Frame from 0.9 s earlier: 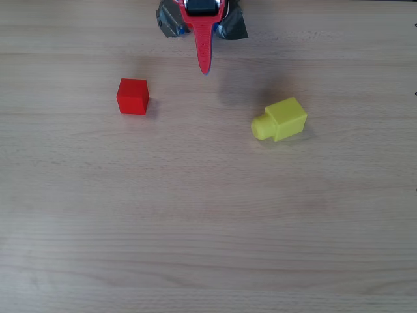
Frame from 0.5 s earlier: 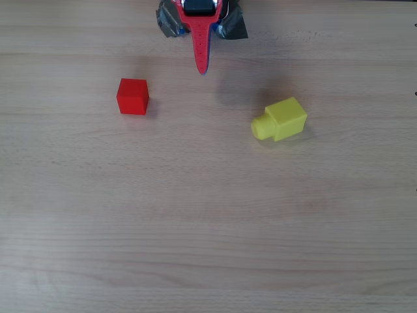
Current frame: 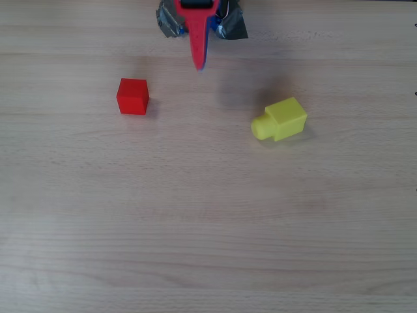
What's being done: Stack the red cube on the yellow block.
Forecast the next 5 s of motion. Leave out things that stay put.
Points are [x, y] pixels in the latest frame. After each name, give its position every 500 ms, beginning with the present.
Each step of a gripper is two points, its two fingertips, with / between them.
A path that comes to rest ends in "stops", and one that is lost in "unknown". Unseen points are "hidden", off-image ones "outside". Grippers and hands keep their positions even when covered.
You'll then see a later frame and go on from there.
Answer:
red cube: [133, 96] [133, 96] [133, 96] [133, 96] [133, 96] [133, 96] [133, 96] [133, 95] [134, 92] [138, 88] [157, 84]
red and blue gripper: [199, 69]/[201, 70] [187, 26]/[191, 29] [143, 53]/[148, 53] [123, 68]/[145, 52] [120, 81]/[142, 55] [119, 87]/[136, 55] [124, 97]/[138, 63] [128, 102]/[139, 70] [131, 100]/[140, 74] [136, 96]/[144, 73] [158, 91]/[164, 68]

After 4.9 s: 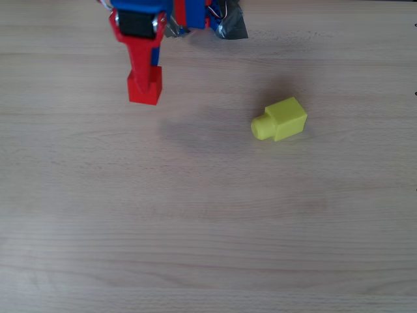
red cube: [145, 85] [208, 80] [272, 76] [278, 84] [283, 92] [286, 98] [288, 102] stops
red and blue gripper: [144, 92]/[152, 69] [214, 87]/[211, 64] [283, 82]/[269, 59] [289, 91]/[274, 68] [293, 99]/[278, 75] [297, 105]/[281, 81] [306, 115]/[284, 85] [298, 105]/[277, 78] [262, 67]/[253, 54] [226, 52]/[224, 48] [211, 58]/[210, 58]

